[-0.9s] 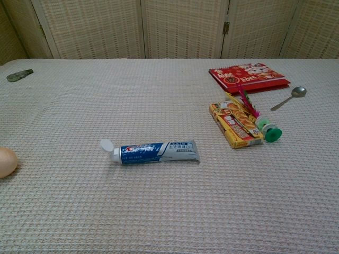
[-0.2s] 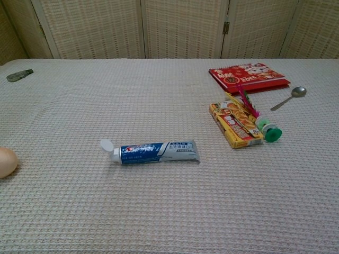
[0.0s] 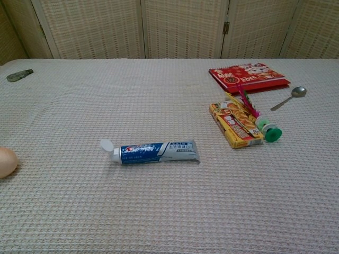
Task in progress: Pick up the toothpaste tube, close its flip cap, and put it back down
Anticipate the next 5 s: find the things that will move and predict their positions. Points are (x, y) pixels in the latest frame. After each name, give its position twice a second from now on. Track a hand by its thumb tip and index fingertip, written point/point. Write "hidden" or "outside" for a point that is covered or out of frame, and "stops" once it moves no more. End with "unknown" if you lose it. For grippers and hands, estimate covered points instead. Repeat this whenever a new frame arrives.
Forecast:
blue and white toothpaste tube: (155, 152) (155, 152) (155, 152) (155, 152) (155, 152) (155, 151) (182, 122) (200, 103) (193, 106) (190, 111) (190, 113)
left robot hand: outside outside outside outside outside outside (0, 90)/(4, 66) (34, 105)/(70, 81) (72, 109)/(116, 91) (94, 124)/(137, 107) (89, 132)/(130, 115)
right robot hand: outside (255, 131)/(218, 88) (183, 151)/(149, 111) (156, 166)/(135, 143) (156, 164)/(139, 144) (154, 157)/(143, 143) (182, 128)/(168, 113) (200, 108)/(184, 95) (192, 111)/(176, 99) (189, 118)/(172, 105) (190, 120)/(173, 107)

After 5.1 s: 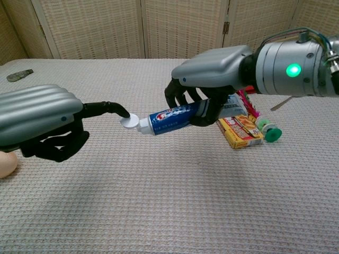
blue and white toothpaste tube: (191, 113) (184, 108) (181, 107) (161, 121) (132, 121) (109, 117) (101, 115) (99, 113) (128, 120) (172, 135) (181, 148)
left robot hand: (87, 133)/(129, 116) (84, 132)/(119, 113) (64, 102)/(94, 55) (40, 30)/(73, 10) (65, 26)/(92, 3) (94, 33)/(113, 7) (105, 32)/(120, 8) (108, 29)/(121, 7) (91, 38)/(106, 9) (67, 60)/(82, 25) (27, 67)/(39, 32)
right robot hand: (190, 121)/(174, 107) (184, 113)/(168, 97) (184, 113)/(171, 93) (164, 129)/(154, 105) (135, 130)/(129, 104) (114, 128)/(109, 101) (105, 126)/(102, 98) (101, 124)/(100, 96) (129, 129)/(124, 102) (175, 141)/(163, 119) (212, 117)/(189, 94)

